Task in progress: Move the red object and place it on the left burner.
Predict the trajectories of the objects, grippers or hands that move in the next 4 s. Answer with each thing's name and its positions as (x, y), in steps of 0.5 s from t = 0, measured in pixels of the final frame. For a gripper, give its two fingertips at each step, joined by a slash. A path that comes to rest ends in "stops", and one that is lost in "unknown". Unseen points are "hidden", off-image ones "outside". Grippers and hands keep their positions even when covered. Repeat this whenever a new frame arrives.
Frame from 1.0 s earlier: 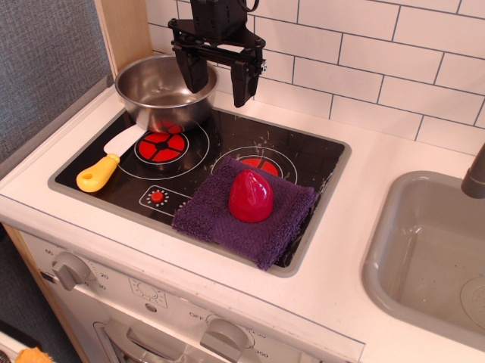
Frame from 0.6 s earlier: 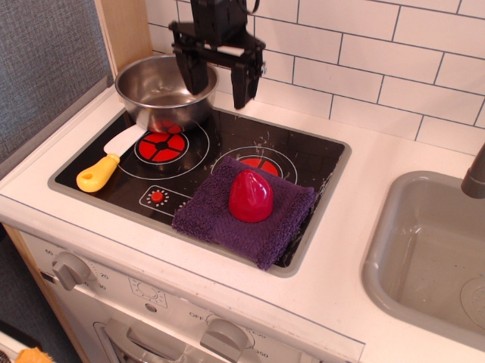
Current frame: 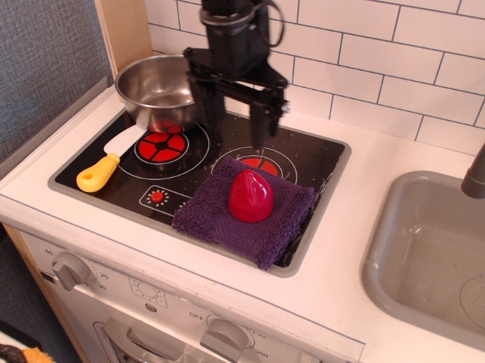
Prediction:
glossy red toy fruit: (251, 197) (251, 197) (252, 198) (252, 183) (199, 121) (166, 147) (158, 157) stops
black robot gripper: (212, 129)/(260, 146) (215, 173)/(262, 201) (221, 201)/(268, 234) (225, 189)/(264, 212) (171, 133)/(214, 146) (139, 160)/(179, 171) (132, 170)/(171, 181) (136, 148)/(180, 161) (139, 126)/(189, 141)

